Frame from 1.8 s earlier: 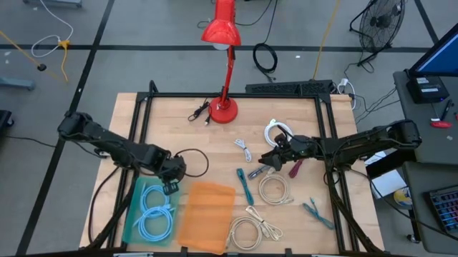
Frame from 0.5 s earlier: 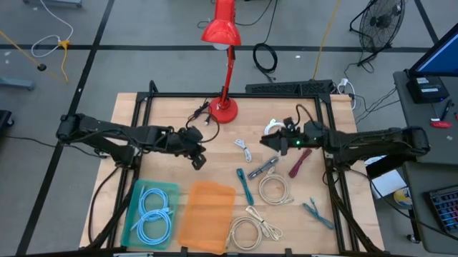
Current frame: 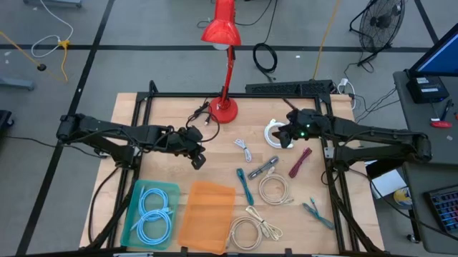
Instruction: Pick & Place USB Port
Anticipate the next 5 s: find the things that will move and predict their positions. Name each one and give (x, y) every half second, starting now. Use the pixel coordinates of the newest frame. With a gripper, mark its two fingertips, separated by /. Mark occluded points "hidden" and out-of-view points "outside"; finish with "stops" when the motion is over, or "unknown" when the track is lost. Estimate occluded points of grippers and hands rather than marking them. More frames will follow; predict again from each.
grey bundled USB cable: (263, 168) (263, 168) (263, 168) (263, 168) (263, 168) (263, 168) (263, 166) (249, 155) (234, 162) (222, 191) (210, 196)
robot's left gripper: (206, 149)/(206, 149) (205, 149)/(205, 149) (204, 150)/(204, 150) (204, 151)/(205, 151) (204, 151)/(204, 151) (204, 151)/(205, 151) (204, 151)/(205, 151) (204, 148)/(204, 148) (191, 145)/(192, 145) (187, 164)/(188, 164) (181, 178)/(181, 178)
robot's right gripper: (272, 133)/(277, 129) (266, 162)/(267, 155) (262, 172)/(261, 163) (260, 171)/(260, 162) (261, 171)/(260, 162) (265, 172)/(264, 163) (265, 168)/(265, 164) (252, 160)/(252, 159) (236, 168)/(236, 167) (226, 203)/(227, 202) (214, 202)/(214, 201)

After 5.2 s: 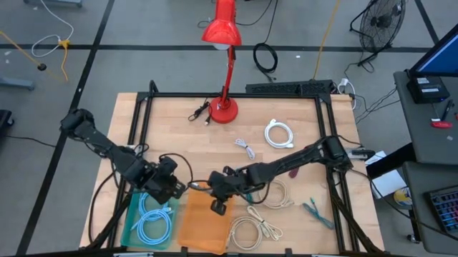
orange plastic tray: (206, 216) (206, 216) (206, 216) (206, 217) (208, 215) (211, 212) (213, 209) (213, 209) (213, 209) (212, 213) (210, 217)
grey bundled USB cable: (206, 190) (209, 188) (210, 188) (213, 191) (216, 192) (219, 192) (223, 193) (223, 196) (223, 196) (221, 199) (218, 203)
robot's right gripper: (213, 194)/(213, 194) (215, 194)/(215, 194) (217, 193)/(217, 192) (218, 195)/(218, 194) (222, 193)/(222, 192) (228, 193)/(228, 192) (226, 195)/(228, 191) (215, 188)/(217, 183) (226, 164)/(227, 164) (219, 176)/(219, 176) (211, 182)/(211, 182)

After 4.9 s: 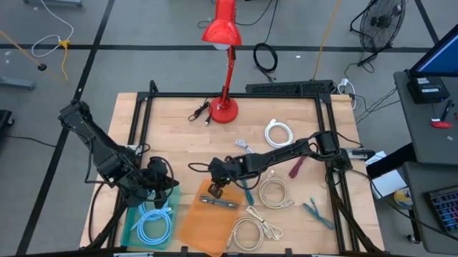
orange plastic tray: (210, 216) (208, 219) (207, 219) (207, 219) (205, 219) (201, 218) (198, 216) stops
grey bundled USB cable: (219, 202) (216, 204) (214, 204) (214, 204) (212, 203) (206, 201) (200, 199) stops
robot's right gripper: (212, 181)/(212, 181) (209, 183)/(209, 183) (206, 185)/(206, 185) (225, 192)/(225, 192) (241, 205)/(241, 205) (227, 195)/(227, 195) (225, 188)/(225, 188) (218, 167)/(218, 167) (218, 185)/(218, 185) (215, 187)/(215, 187) (232, 180)/(232, 180)

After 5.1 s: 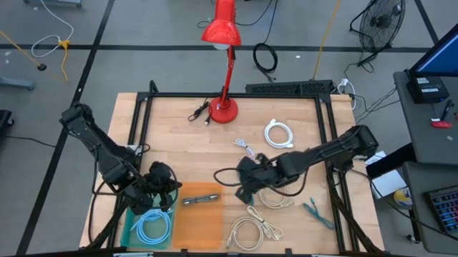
robot's left gripper: (183, 185)/(183, 185) (183, 186)/(183, 186) (183, 186)/(183, 187) (201, 169)/(201, 169) (222, 143)/(222, 143) (230, 160)/(230, 160) (230, 160)/(230, 160) (230, 160)/(230, 160) (229, 161)/(229, 161) stops
robot's right gripper: (241, 178)/(241, 178) (266, 173)/(266, 173) (269, 161)/(269, 161) (274, 153)/(274, 153) (274, 148)/(274, 148) (280, 147)/(280, 147) (293, 157)/(296, 156) (295, 165)/(301, 165) (300, 165)/(309, 166) (294, 168)/(300, 169) (287, 163)/(293, 165)

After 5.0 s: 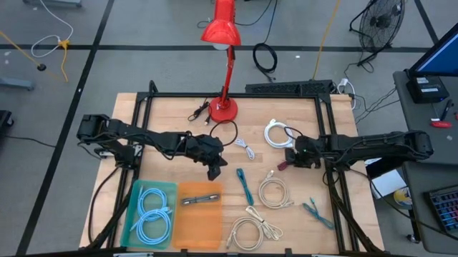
maroon bundled USB cable: (293, 160) (291, 161) (292, 161) (291, 162) (288, 164) (274, 146) (262, 128) (257, 127) (252, 127) stops
robot's left gripper: (227, 164)/(228, 164) (226, 166)/(226, 166) (226, 169)/(226, 169) (226, 172)/(226, 172) (227, 171)/(227, 171) (230, 167)/(230, 168) (240, 149)/(241, 150) (248, 125)/(248, 132) (251, 125)/(251, 134) (251, 131)/(251, 136) (251, 135)/(251, 135)
robot's right gripper: (287, 163)/(293, 165) (274, 165)/(274, 162) (284, 168)/(284, 163) (286, 170)/(286, 163) (286, 166)/(286, 164) (271, 146)/(271, 146) (257, 122)/(257, 122) (253, 123)/(253, 123) (250, 120)/(250, 120) stops

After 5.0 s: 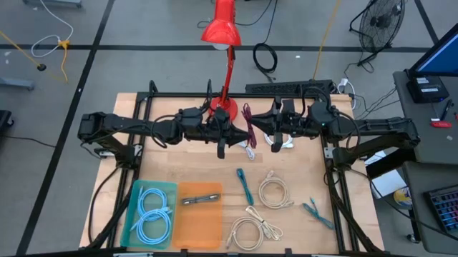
maroon bundled USB cable: (250, 125) (242, 148) (204, 177) (203, 201) (202, 209) (201, 207) (200, 205) stops
robot's left gripper: (251, 135)/(251, 135) (238, 158)/(238, 158) (194, 183)/(194, 183) (190, 205)/(190, 205) (188, 209)/(188, 209) (189, 205)/(189, 205) (188, 206)/(188, 206) (186, 204)/(186, 205) (189, 211)/(189, 212) (193, 209)/(193, 209) (191, 213)/(191, 213)
robot's right gripper: (248, 118)/(248, 118) (260, 127)/(257, 120) (257, 135)/(257, 127) (251, 139)/(252, 131) stops

